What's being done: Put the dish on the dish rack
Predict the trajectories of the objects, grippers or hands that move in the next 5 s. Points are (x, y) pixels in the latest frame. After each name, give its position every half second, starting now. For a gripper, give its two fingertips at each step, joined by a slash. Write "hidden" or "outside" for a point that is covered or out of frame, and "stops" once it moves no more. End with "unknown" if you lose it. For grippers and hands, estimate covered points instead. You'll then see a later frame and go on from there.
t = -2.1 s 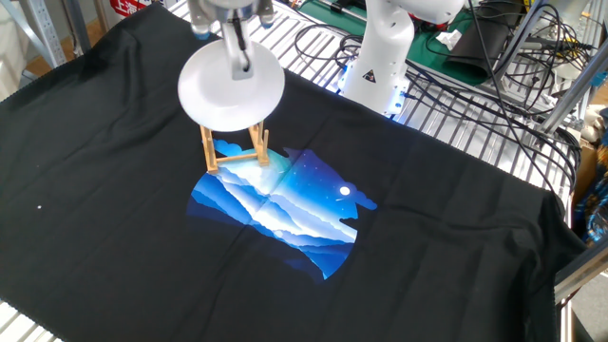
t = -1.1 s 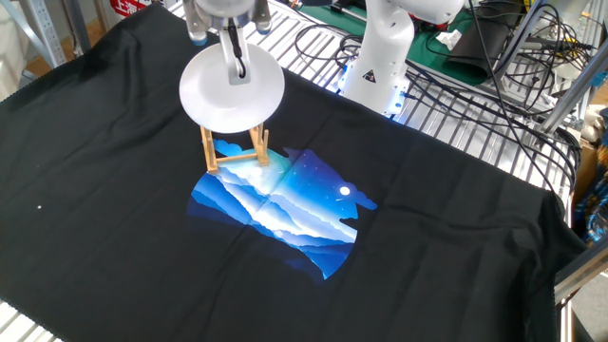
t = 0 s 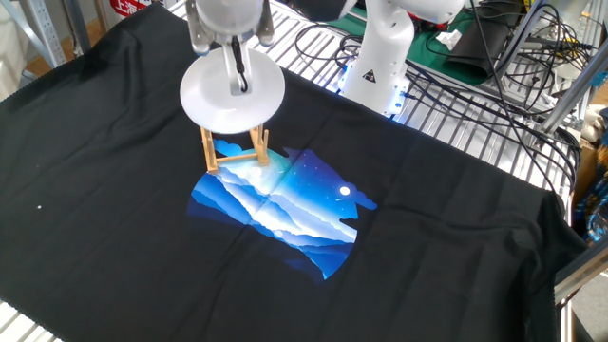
white dish: (233, 89) (233, 93) (234, 99) (235, 103) (235, 108) (236, 114) (236, 116) (236, 119) (236, 122) (236, 125) (236, 128)
gripper: (232, 52)/(232, 53) (233, 55)/(233, 56) (235, 60)/(235, 61) (238, 65)/(238, 66) (239, 71)/(239, 72) (239, 76)/(239, 77) (238, 84)/(238, 84) (238, 88)/(238, 89) stops

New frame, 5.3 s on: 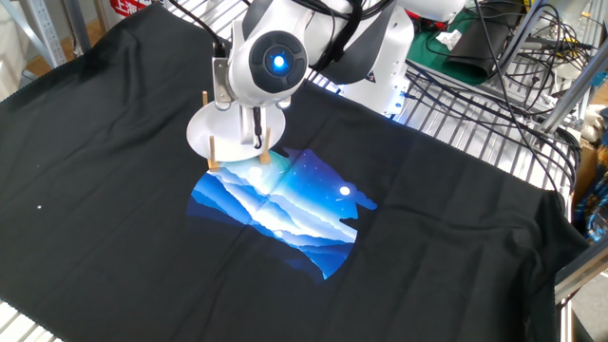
gripper: (240, 91)/(240, 92) (240, 91)/(240, 92) (239, 78)/(240, 106) (242, 66)/(250, 108) (248, 64)/(261, 104) (248, 64)/(261, 104) (248, 64)/(261, 104) (257, 74)/(262, 88) (266, 78)/(266, 78) (269, 77)/(269, 77) (276, 75)/(276, 75)

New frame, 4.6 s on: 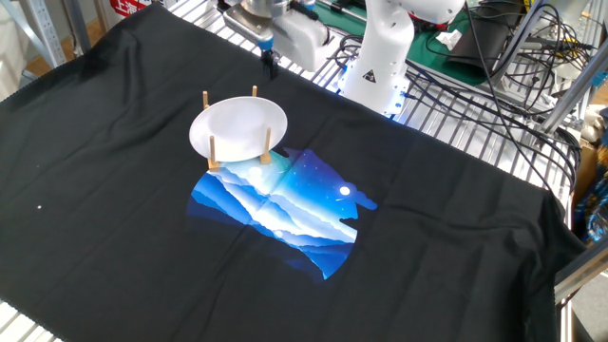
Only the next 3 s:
gripper: (272, 76)/(272, 76) (276, 75)/(276, 75) (277, 75)/(277, 75) (276, 75)/(276, 75) (297, 90)/(297, 90) (309, 99)/(309, 99) (310, 101)/(310, 101)

